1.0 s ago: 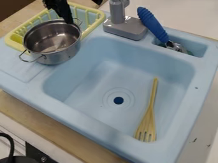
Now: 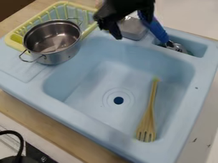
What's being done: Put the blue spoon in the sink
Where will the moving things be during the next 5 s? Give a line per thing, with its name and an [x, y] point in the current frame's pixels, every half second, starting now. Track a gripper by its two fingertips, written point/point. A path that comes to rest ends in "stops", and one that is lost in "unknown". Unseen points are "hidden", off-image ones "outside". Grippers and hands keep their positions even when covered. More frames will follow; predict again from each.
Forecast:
blue-handled metal spoon: [161, 33] [161, 33] [161, 33] [161, 33] [161, 33] [161, 34] [160, 37] [164, 30] [157, 25] [144, 23] [127, 24]
black robot gripper: [119, 39]/[149, 23] [135, 36]/[167, 26] [136, 29]/[167, 21] [135, 27]/[165, 18] [132, 24]/[161, 17] [135, 22]/[154, 18] [135, 26]/[151, 22] [138, 14]/[151, 10] [128, 7]/[140, 2] [112, 5]/[124, 0] [94, 6]/[106, 1]

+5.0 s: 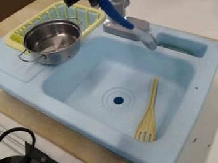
blue-handled metal spoon: [127, 24] [105, 8] [101, 23] [104, 61] [101, 88] [99, 94] [95, 102] [97, 111] [98, 113] stops
black robot gripper: [94, 6]/[106, 1] [76, 0]/[88, 0] [70, 11]/[82, 9] [72, 42]/[85, 34] [68, 76]/[82, 67] [61, 89]/[75, 80] [53, 96]/[70, 82] [47, 95]/[70, 74] [56, 91]/[84, 72] [82, 71]/[116, 60] [100, 48]/[138, 49]

